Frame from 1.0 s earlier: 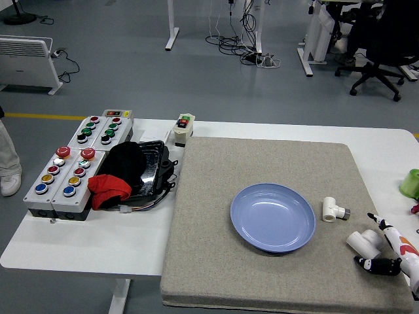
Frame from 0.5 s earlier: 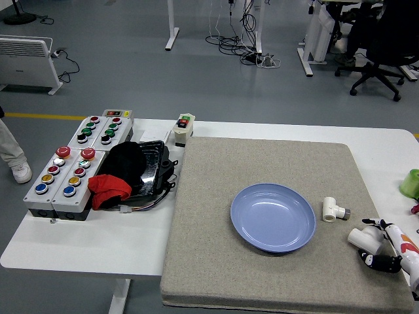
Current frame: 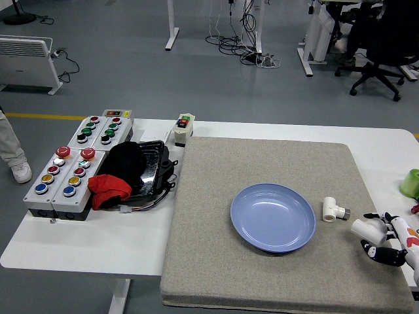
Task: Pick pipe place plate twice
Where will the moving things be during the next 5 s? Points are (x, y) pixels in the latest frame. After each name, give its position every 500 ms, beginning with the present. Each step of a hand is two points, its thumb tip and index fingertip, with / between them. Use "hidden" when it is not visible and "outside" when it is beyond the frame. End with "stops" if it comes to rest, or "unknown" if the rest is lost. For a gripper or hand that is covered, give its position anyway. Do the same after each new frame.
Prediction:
large white pipe tee fitting: (369, 231) (335, 205) (298, 204) (297, 207) stops
white pipe tee with metal nut: (335, 210) (335, 210) (335, 210) (335, 210) (335, 210) (335, 210) (335, 210) (334, 210) (341, 199) (326, 179) (278, 195)
five-fingered robot hand: (363, 242)/(365, 216) (329, 217)/(329, 190) (298, 217)/(295, 185) (306, 217)/(309, 173) (318, 220)/(324, 177) (323, 218)/(327, 183) (325, 222)/(327, 188) (325, 222)/(321, 200) (332, 208)/(329, 191) (317, 187)/(314, 171) (271, 205)/(264, 189)

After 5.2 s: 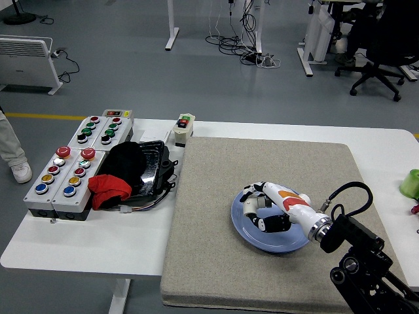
white pipe tee with metal nut: (255, 205) (253, 222) (253, 224) (253, 228) stops
five-fingered robot hand: (251, 216)/(241, 200) (256, 221)/(244, 196) (265, 214)/(255, 181) (288, 190)/(287, 160) (335, 159)/(343, 133) (401, 159)/(396, 134) (417, 158)/(410, 135) (418, 160)/(415, 136) stops

